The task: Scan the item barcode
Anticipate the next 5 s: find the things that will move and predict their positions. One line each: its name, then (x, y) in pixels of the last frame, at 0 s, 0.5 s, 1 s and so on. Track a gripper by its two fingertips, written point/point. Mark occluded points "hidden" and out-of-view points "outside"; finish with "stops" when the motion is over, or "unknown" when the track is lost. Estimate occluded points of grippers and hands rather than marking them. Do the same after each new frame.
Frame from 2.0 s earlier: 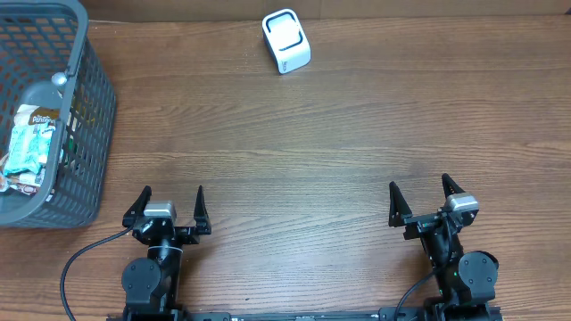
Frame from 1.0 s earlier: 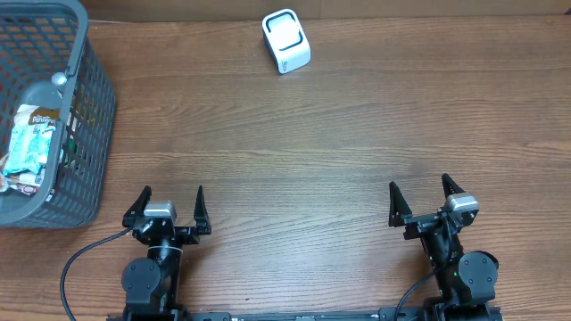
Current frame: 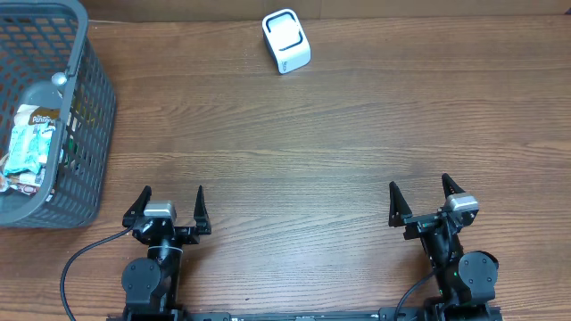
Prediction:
robot's left gripper: (150, 188)/(198, 187) (150, 188)/(198, 187) (150, 188)/(198, 187) (150, 188)/(198, 187) (150, 188)/(198, 187) (150, 188)/(198, 187) (150, 188)/(198, 187) (151, 188)/(199, 187) (133, 176)/(187, 176) (90, 182)/(159, 182) (101, 164)/(166, 163)

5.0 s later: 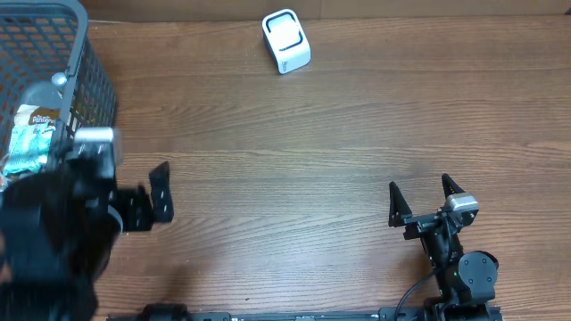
robot's left gripper: (101, 164)/(166, 163) (135, 146)/(181, 145) (19, 110)/(82, 92) outside outside outside outside outside/(6, 105) outside/(13, 105) outside/(32, 118) (15, 148)/(56, 125)

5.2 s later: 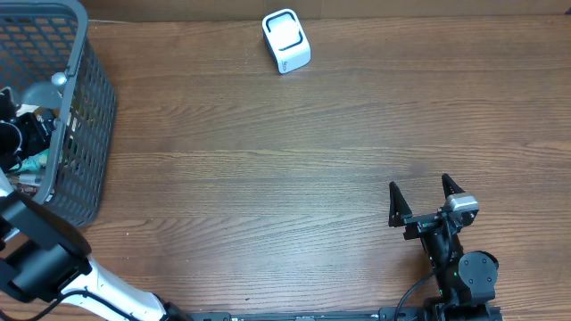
robot's left gripper: (30, 152)/(69, 131) (42, 145)/(82, 129) (43, 146)/(83, 130) (49, 155)/(89, 140) (51, 158)/(91, 143) (56, 158)/(88, 146) (61, 156)/(83, 148) (40, 139)/(65, 130) (11, 120)/(39, 110) outside outside

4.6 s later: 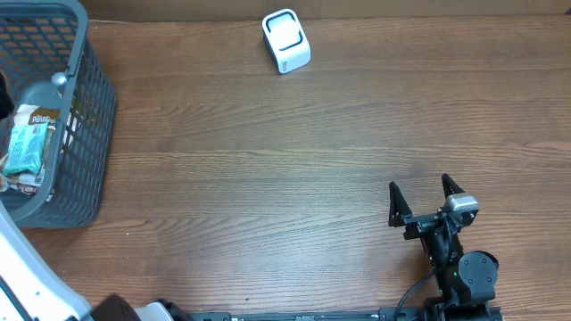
small jar with green lid: hidden hidden hidden (218, 139) (275, 151) (301, 156) (316, 158) (324, 160) (327, 163) stops
robot's left gripper: outside outside/(16, 64) (117, 103)/(151, 98) (206, 131)/(235, 130) (265, 145)/(291, 144) (288, 149)/(312, 147) (305, 149)/(329, 148) (315, 156)/(339, 157) (312, 156)/(343, 158) (307, 155)/(349, 159) (307, 131)/(350, 140)

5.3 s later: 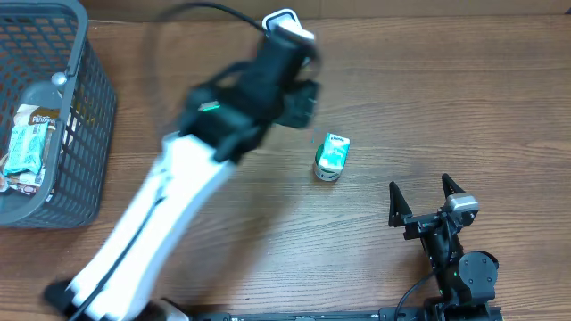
yellow bottle with silver cap: (75, 101) hidden (75, 101) (75, 101) (75, 101) (75, 101) (75, 101) (75, 101) (75, 101) (53, 61) (23, 8)
robot's left gripper: (263, 82)/(299, 90) (74, 58)/(94, 52) outside outside/(5, 51) outside/(32, 60) (29, 84)/(63, 68) (46, 78)/(80, 66) (59, 87)/(85, 78) (67, 91)/(80, 86) (33, 53)/(44, 49) outside

